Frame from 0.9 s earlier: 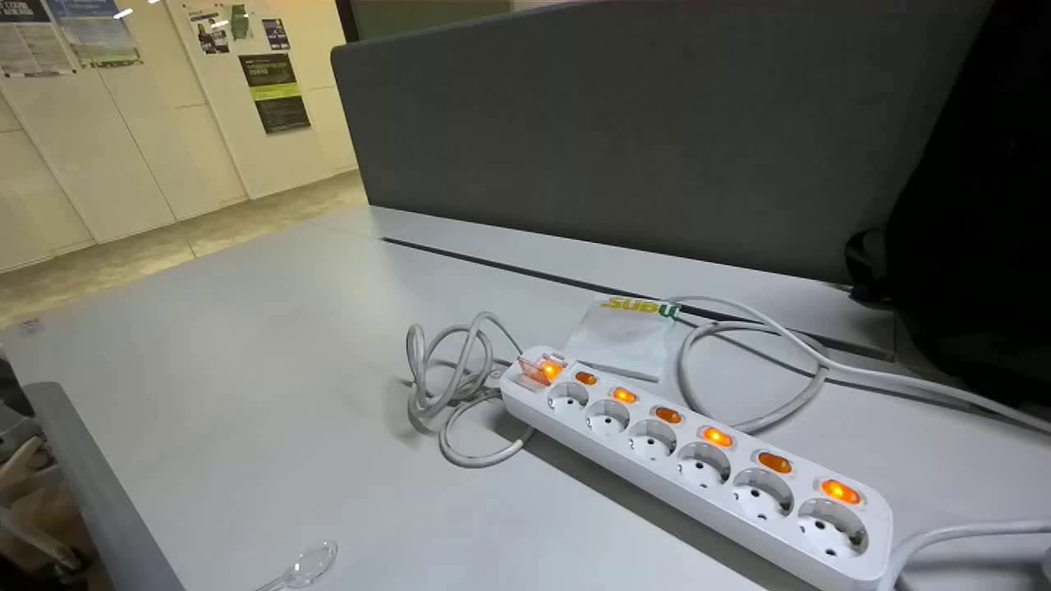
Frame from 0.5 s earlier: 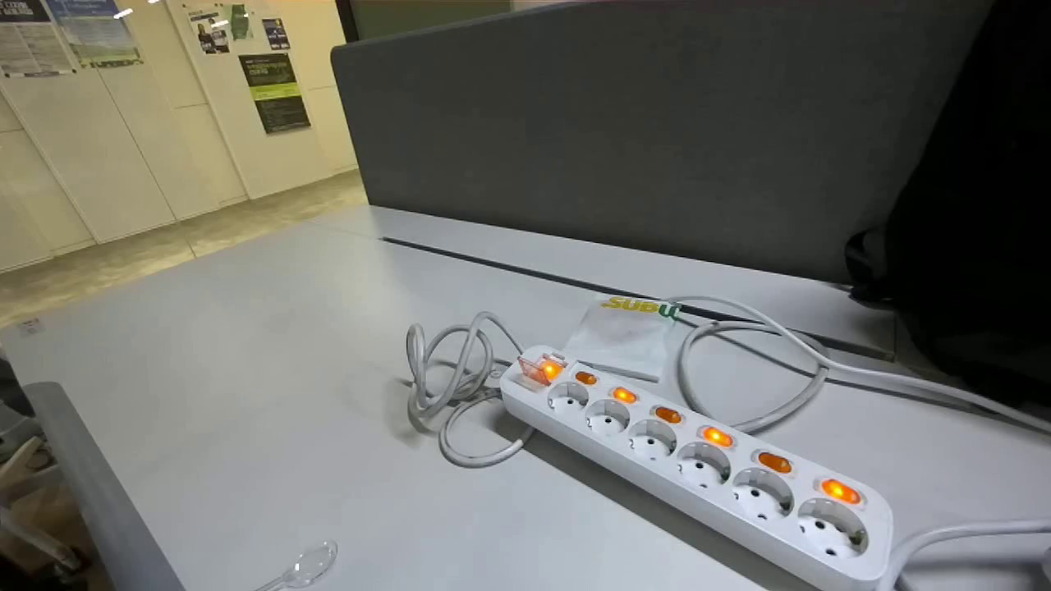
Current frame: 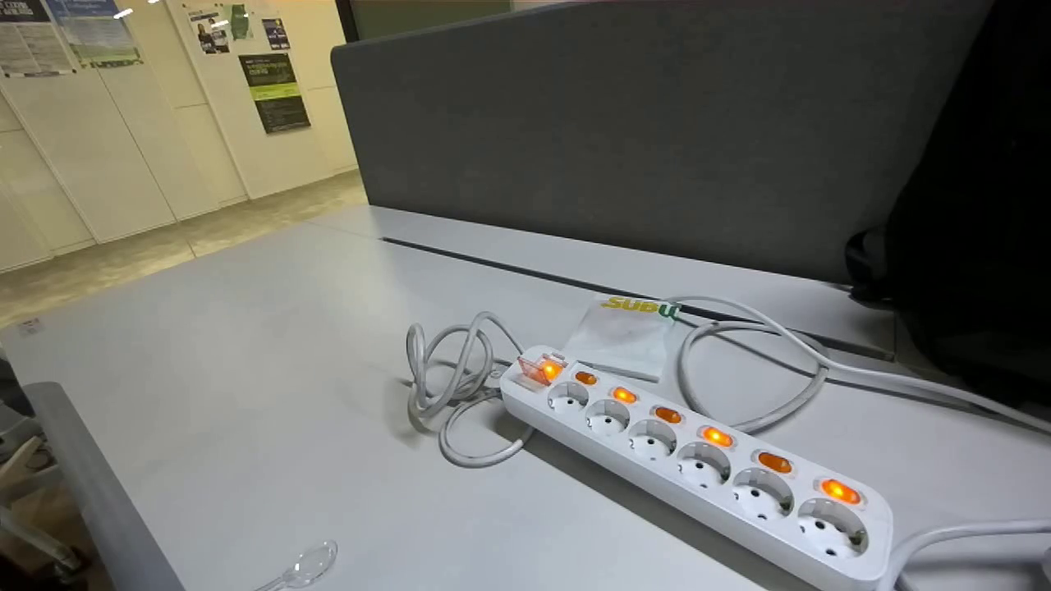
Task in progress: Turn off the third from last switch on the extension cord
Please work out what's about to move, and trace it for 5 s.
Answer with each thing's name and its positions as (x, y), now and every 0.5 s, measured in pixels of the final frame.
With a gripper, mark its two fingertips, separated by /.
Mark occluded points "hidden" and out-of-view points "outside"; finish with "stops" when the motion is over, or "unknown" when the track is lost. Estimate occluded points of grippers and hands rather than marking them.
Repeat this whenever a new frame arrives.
black two-finger gripper: outside outside (320, 36)/(337, 31) (508, 84)/(532, 77) (539, 94)/(562, 89) (579, 137)/(599, 130) (654, 228)/(670, 227) (697, 327)/(710, 327) (701, 356)/(714, 358) (693, 384)/(706, 386) (685, 411)/(697, 414)

